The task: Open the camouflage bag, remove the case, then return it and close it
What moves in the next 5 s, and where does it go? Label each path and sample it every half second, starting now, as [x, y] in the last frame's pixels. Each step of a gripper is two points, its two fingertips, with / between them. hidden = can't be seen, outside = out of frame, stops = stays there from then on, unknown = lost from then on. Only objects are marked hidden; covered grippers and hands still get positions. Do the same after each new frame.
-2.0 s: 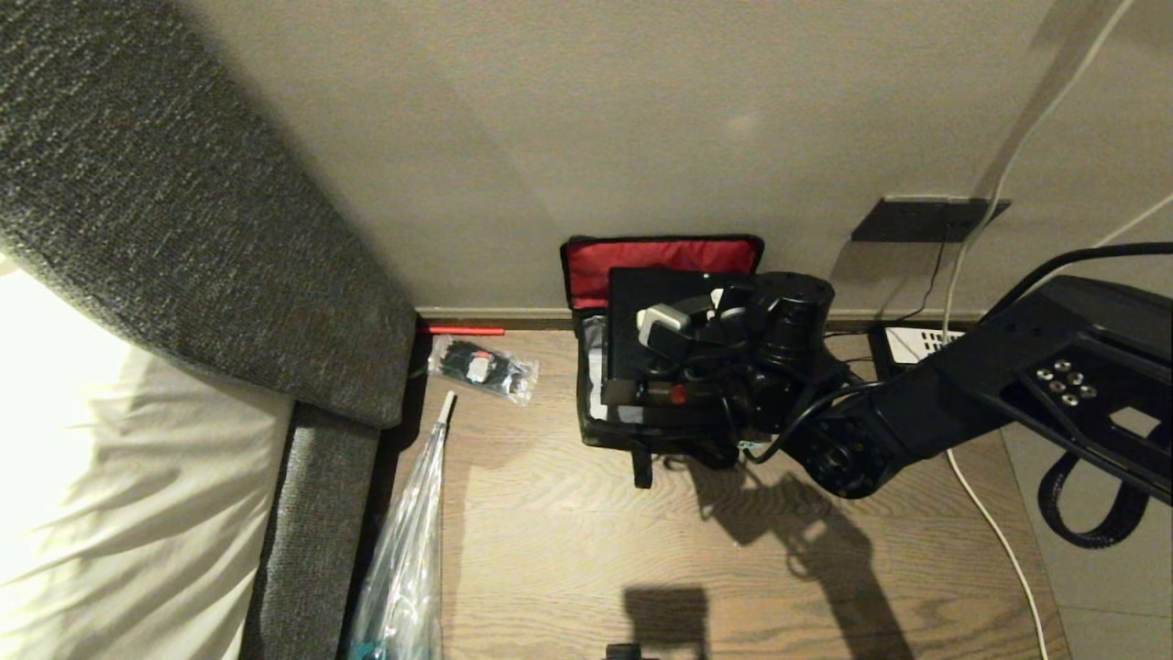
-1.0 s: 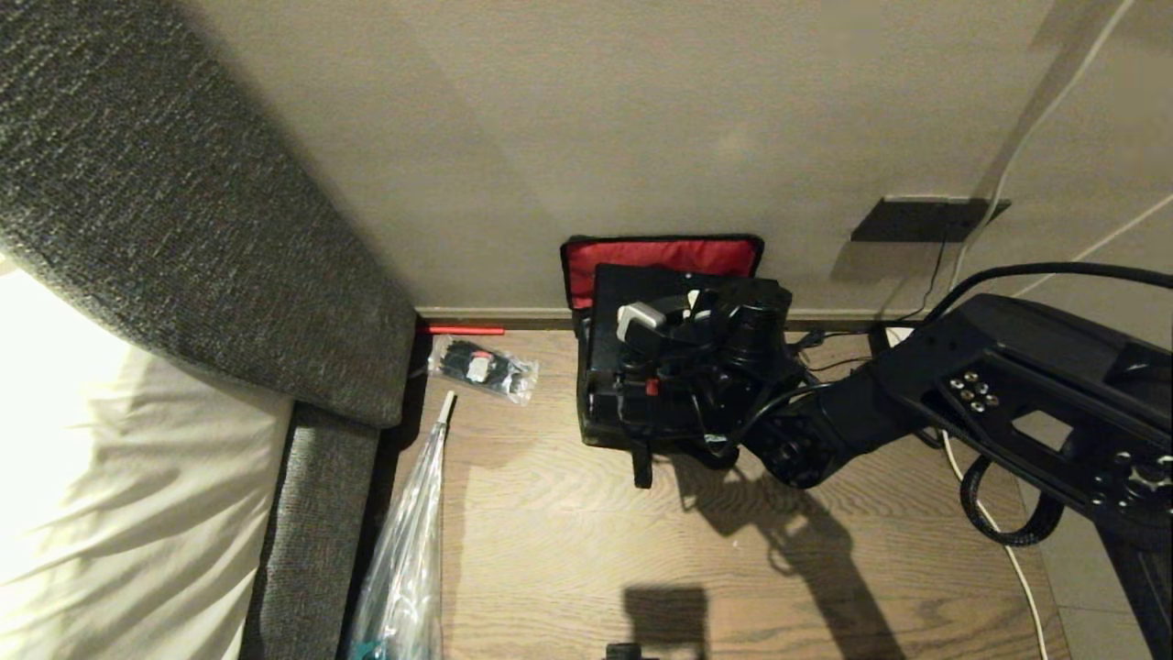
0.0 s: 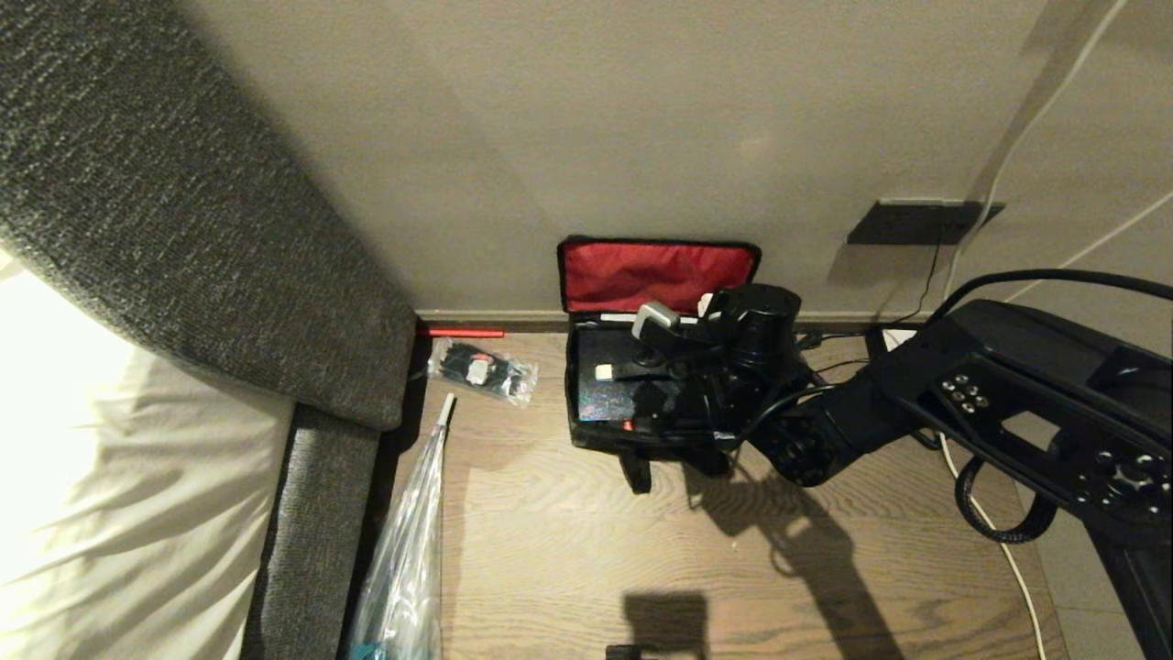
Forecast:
robot's right gripper: [702, 286]/[702, 284] [708, 290]/[709, 289] [797, 341]/[814, 314] [938, 433]/[1007, 375] [1108, 530]/[1165, 500] outside outside outside outside outside outside

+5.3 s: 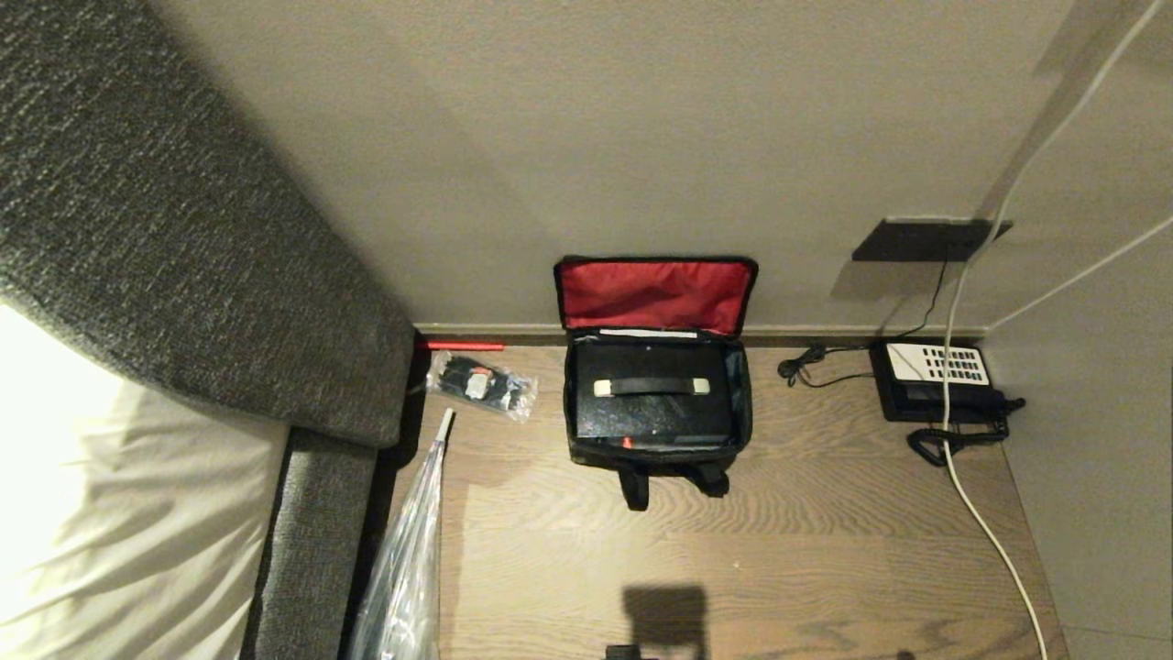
black case with handle: [653, 396] [655, 426] [656, 444] stops
camouflage bag with red lining: [656, 368] [660, 399] [662, 418] stops
robot's right gripper: outside outside outside outside outside [888, 317]/[889, 317] [787, 320]/[806, 326] [757, 334]/[791, 335] [743, 333]/[780, 324] [735, 328]/[772, 314] [730, 326]/[765, 309]

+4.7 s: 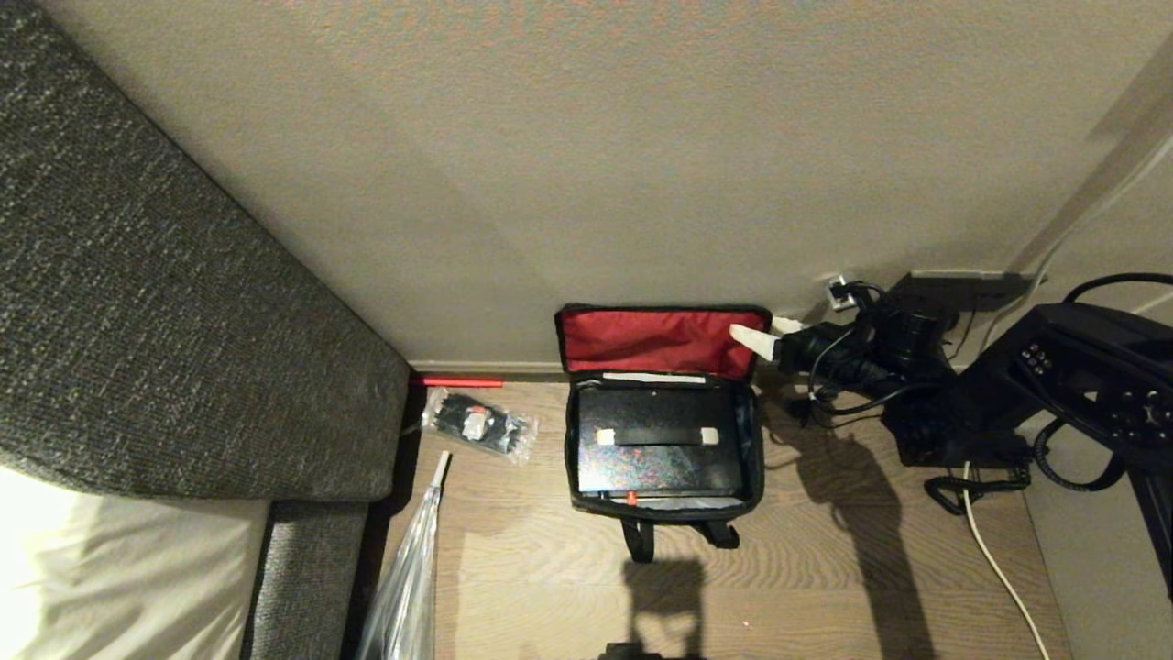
camouflage bag with red lining: [662, 418] [660, 428] [659, 438] stops
robot's right gripper: [734, 323]/[771, 307] [729, 326]/[762, 314] [721, 342]/[747, 337] [734, 388]/[757, 388] [823, 368]/[848, 383] [1048, 569]/[1125, 542] outside outside outside stops

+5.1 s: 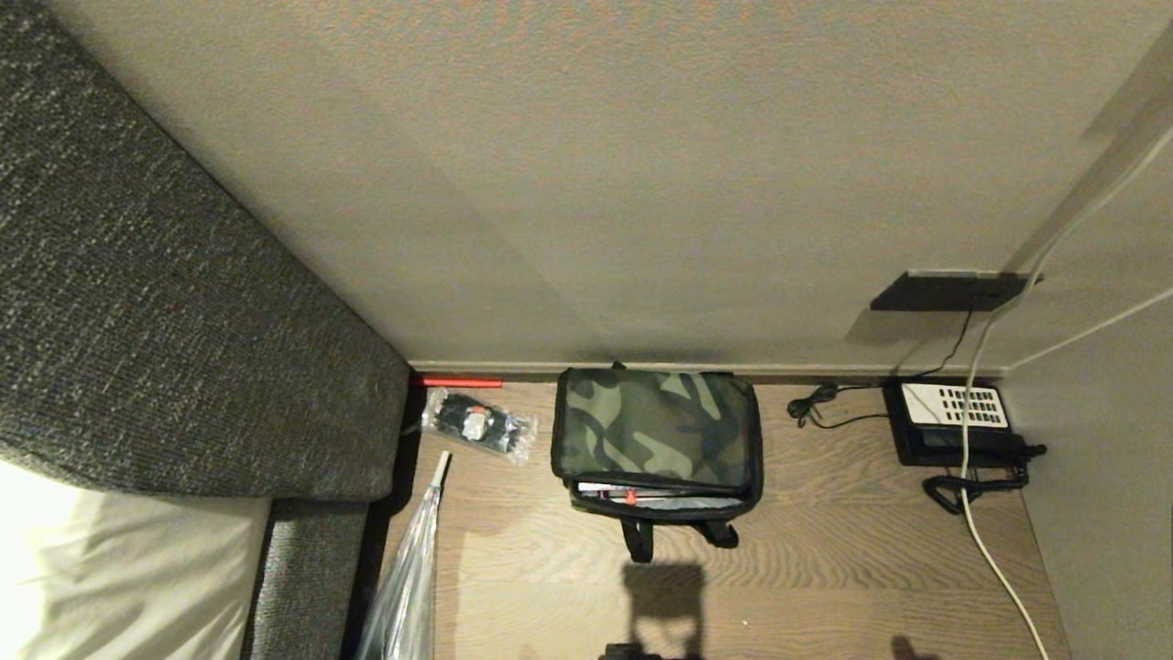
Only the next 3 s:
black case with handle: [656, 444] [654, 466] [653, 488] [651, 513] [651, 537] [651, 560] [651, 576]
camouflage bag with red lining: [658, 446] [656, 466] [655, 490] [653, 515] [653, 543] [653, 568] [653, 583]

